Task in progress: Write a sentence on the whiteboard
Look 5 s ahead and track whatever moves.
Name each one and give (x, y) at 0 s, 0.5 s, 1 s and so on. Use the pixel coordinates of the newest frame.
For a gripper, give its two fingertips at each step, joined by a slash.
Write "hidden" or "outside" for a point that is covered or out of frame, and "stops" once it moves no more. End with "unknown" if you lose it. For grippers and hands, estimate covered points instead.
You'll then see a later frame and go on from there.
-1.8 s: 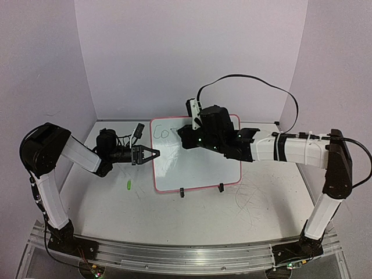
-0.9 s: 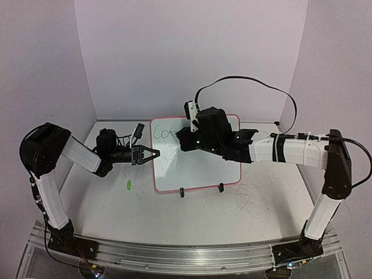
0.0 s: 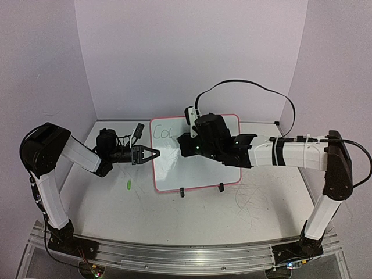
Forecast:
green-tipped marker: (180, 139) (183, 134) (183, 131) (184, 135) (185, 136) (189, 128) (190, 127) (187, 134) stops
robot's right gripper: (181, 139)/(182, 139) (182, 134)/(184, 134) (183, 130)/(185, 130) (184, 136)/(185, 136) (185, 137)/(186, 137) (187, 134)/(189, 134) (190, 126)/(191, 126) (186, 135)/(187, 135) (187, 134)/(189, 134) (186, 135)/(187, 135) (185, 130)/(187, 130)

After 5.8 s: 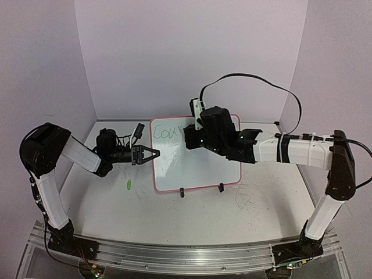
green-tipped marker: (187, 130) (187, 132) (187, 138) (187, 138) (188, 133) (193, 132) (196, 132) (195, 131) (193, 130) (192, 134) (195, 134)
robot's right gripper: (186, 130)/(187, 130) (186, 132)/(188, 132) (187, 138)/(189, 138) (187, 138)/(189, 138) (188, 132)/(189, 132) (193, 132)/(194, 132) (196, 132)/(197, 132) (195, 131)/(196, 131) (192, 130)/(194, 130) (192, 134)/(193, 134) (195, 136)/(196, 136)

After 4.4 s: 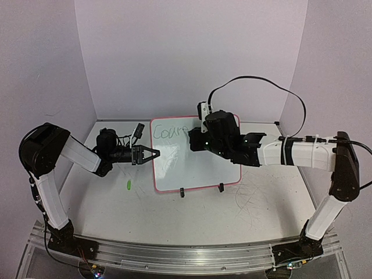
green-tipped marker: (191, 133) (194, 135) (196, 130) (196, 135) (199, 135) (201, 134) (200, 133) (198, 133) (200, 132) stops
robot's right gripper: (191, 133)/(193, 133) (194, 136)/(196, 136) (196, 131)/(198, 131) (196, 134)/(197, 134) (199, 136)/(201, 136) (202, 134)/(203, 134) (201, 129)/(202, 129) (198, 133)/(200, 133) (201, 134)/(202, 134) (203, 127)/(205, 127) (202, 131)/(204, 131)

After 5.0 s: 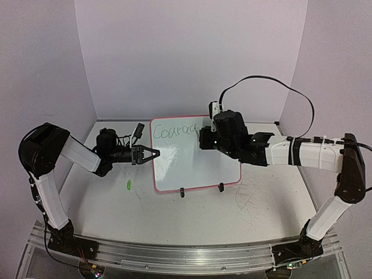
green-tipped marker: (202, 132) (201, 140) (202, 139) (204, 135) (205, 133) (206, 132) (208, 129) (206, 129) (204, 134) (209, 134) (216, 124)
robot's right gripper: (202, 132)/(204, 132) (201, 142)/(203, 142) (197, 137)/(199, 137) (205, 133)/(207, 133) (205, 133)/(206, 133) (206, 132)/(208, 132) (208, 130)/(209, 130) (206, 127)/(207, 127) (204, 134)/(206, 135) (209, 134)/(210, 134) (215, 124)/(216, 124)

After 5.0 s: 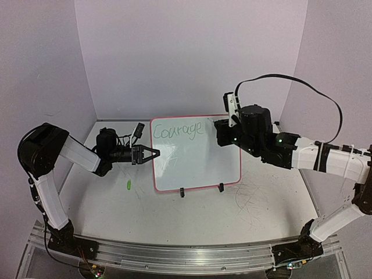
green-tipped marker: (217, 123) (220, 126) (217, 130) (207, 136) (201, 140) (207, 138) (213, 136) (221, 130) (224, 126) stops
robot's right gripper: (216, 124)/(218, 123) (220, 132)/(222, 132) (217, 130)/(219, 130) (204, 136)/(206, 136) (199, 140)/(201, 140) (201, 136)/(202, 136) (217, 133)/(218, 133) (224, 129)/(226, 129) (223, 126)/(224, 126) stops

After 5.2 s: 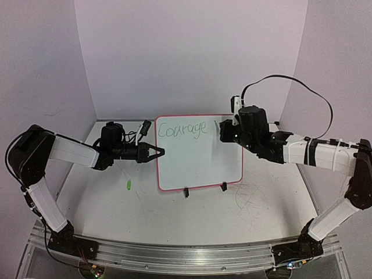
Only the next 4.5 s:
green-tipped marker: (222, 124) (223, 125) (222, 127) (222, 129) (222, 133) (223, 132) (225, 130) (225, 128) (224, 129) (224, 131)
robot's right gripper: (222, 125)/(224, 125) (225, 122)/(226, 122) (222, 128)/(223, 128) (222, 128)/(223, 128) (222, 131)/(223, 131) (222, 136)/(224, 136) (225, 129)/(226, 129) stops

